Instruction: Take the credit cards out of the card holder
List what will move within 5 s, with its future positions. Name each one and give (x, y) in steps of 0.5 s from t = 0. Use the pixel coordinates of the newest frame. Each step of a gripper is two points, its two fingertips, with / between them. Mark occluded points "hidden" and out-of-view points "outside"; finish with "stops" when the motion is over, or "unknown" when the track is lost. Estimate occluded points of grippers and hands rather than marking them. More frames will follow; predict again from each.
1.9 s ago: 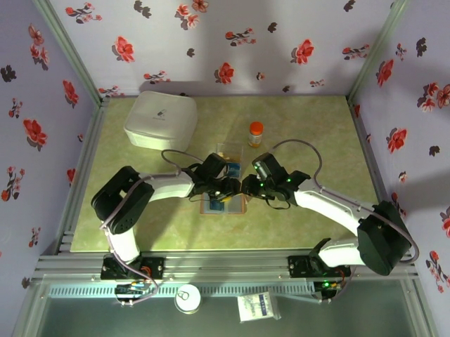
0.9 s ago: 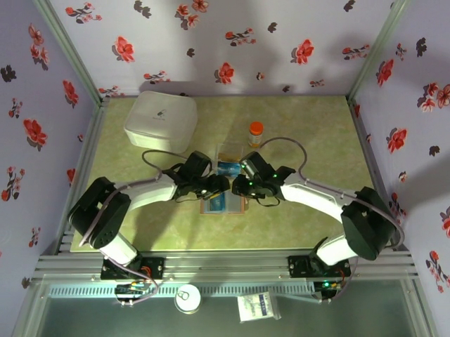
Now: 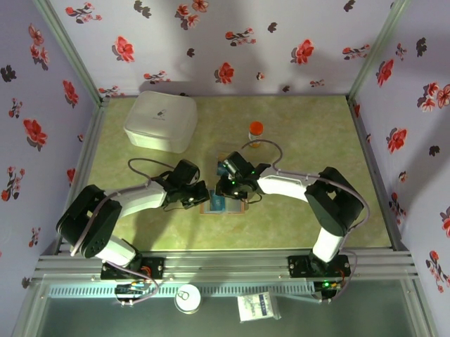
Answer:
blue credit card: (217, 200) (217, 200) (218, 200) (218, 200) (219, 200) (219, 200) (219, 200) (219, 200) (219, 200) (224, 199) (228, 199)
robot's right gripper: (218, 186)/(224, 187) (216, 187)/(221, 189) (217, 187)/(222, 189) (217, 185)/(223, 187) (221, 185)/(226, 187) (222, 187)/(227, 189) (222, 191)/(227, 192) (223, 192)/(226, 193) (224, 192)/(225, 193) (229, 190)/(230, 190) (234, 190)/(235, 190)

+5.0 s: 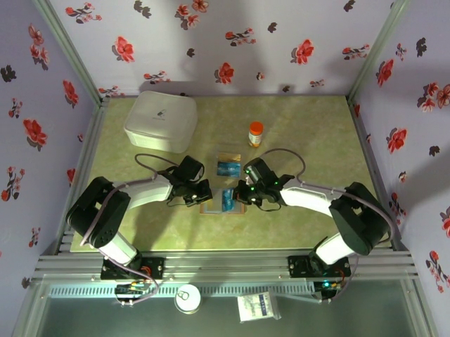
blue credit card: (228, 199) (233, 197) (235, 189) (233, 178) (230, 166) stops
robot's left gripper: (211, 196)/(211, 196) (209, 196)/(209, 196) (203, 196)/(203, 196) (199, 199)/(199, 199) (199, 199)/(199, 199) (198, 199)/(198, 199) (197, 200)/(197, 200) (196, 199)/(196, 199) (196, 198)/(196, 198) (200, 194)/(200, 194) (202, 197)/(202, 197)
robot's right gripper: (234, 190)/(234, 190) (237, 186)/(237, 186) (237, 178)/(237, 178) (233, 168)/(233, 168) (231, 153)/(231, 152) (229, 151)/(229, 151) (229, 156)/(229, 154) (228, 156)/(229, 155) (223, 152)/(226, 152) (222, 162)/(224, 163) (216, 179)/(219, 180)

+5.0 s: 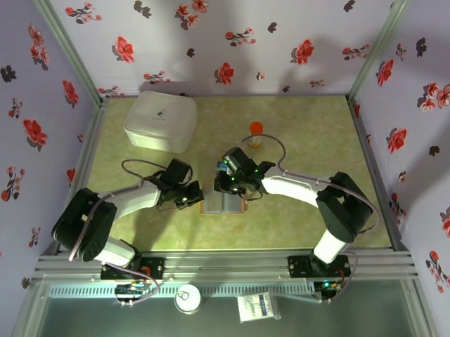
robot's left gripper: (202, 197)/(202, 197) (203, 199)/(203, 199) (202, 199)/(202, 199) (202, 199)/(202, 199) (201, 196)/(202, 196) (207, 195)/(211, 193) (211, 195)/(213, 194) (212, 195)/(214, 194) (221, 191)/(224, 189) (232, 193)/(238, 190) (231, 194)/(238, 192)
robot's right gripper: (216, 179)/(219, 180) (214, 189)/(219, 191) (215, 191)/(219, 192) (217, 193)/(222, 194) (219, 194)/(223, 194) (219, 194)/(223, 194) (219, 194)/(224, 195) (220, 189)/(224, 190) (231, 183)/(236, 184) (246, 183)/(251, 184) (246, 185)/(252, 186)

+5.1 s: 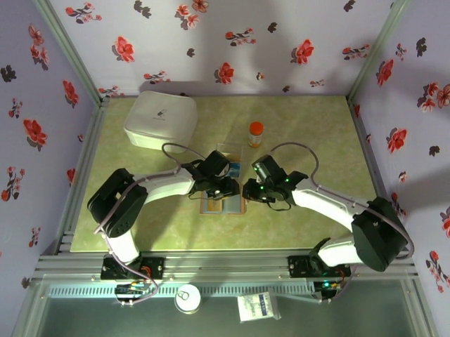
robot's left gripper: (231, 193)/(238, 191) (215, 193)/(222, 190) (201, 196)/(207, 193) (206, 194)/(207, 194) stops
robot's right gripper: (246, 186)/(251, 187) (231, 180)/(237, 181) (217, 183)/(222, 184) (217, 186)/(221, 187) (216, 190)/(220, 190) stops

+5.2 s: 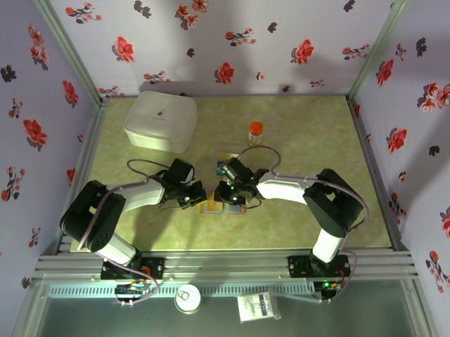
yellow credit card: (215, 201) (215, 201) (218, 201) (219, 201) (219, 201) (219, 201) (219, 201) (220, 200) (220, 200) (224, 197) (230, 192)
robot's right gripper: (216, 192)/(221, 193) (214, 190)/(219, 192) (217, 193)/(222, 194) (219, 191)/(224, 193) (224, 189)/(229, 191) (224, 189)/(229, 190) (224, 191)/(228, 192) (224, 191)/(226, 192) (225, 190)/(226, 191) (229, 188)/(230, 188) (233, 184)/(233, 184)

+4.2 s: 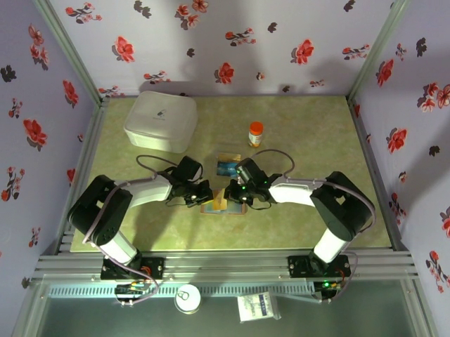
yellow credit card: (220, 199) (226, 195) (233, 190) (235, 183) (233, 171) (231, 159) (229, 153) (229, 156) stops
robot's left gripper: (212, 197)/(212, 197) (211, 198)/(211, 198) (210, 197)/(210, 197) (207, 195)/(207, 195) (199, 193)/(202, 192) (197, 191)/(204, 188) (196, 190)/(205, 187) (196, 191)/(205, 187) (199, 192)/(204, 189) (200, 198)/(201, 197) (201, 199)/(201, 199)
robot's right gripper: (226, 189)/(227, 190) (231, 188)/(232, 188) (234, 182)/(234, 182) (237, 169)/(237, 169) (235, 151)/(235, 151) (231, 142)/(231, 141) (229, 146)/(229, 146) (229, 150)/(231, 147) (228, 149)/(232, 146) (227, 162)/(228, 162) (220, 172)/(223, 172)

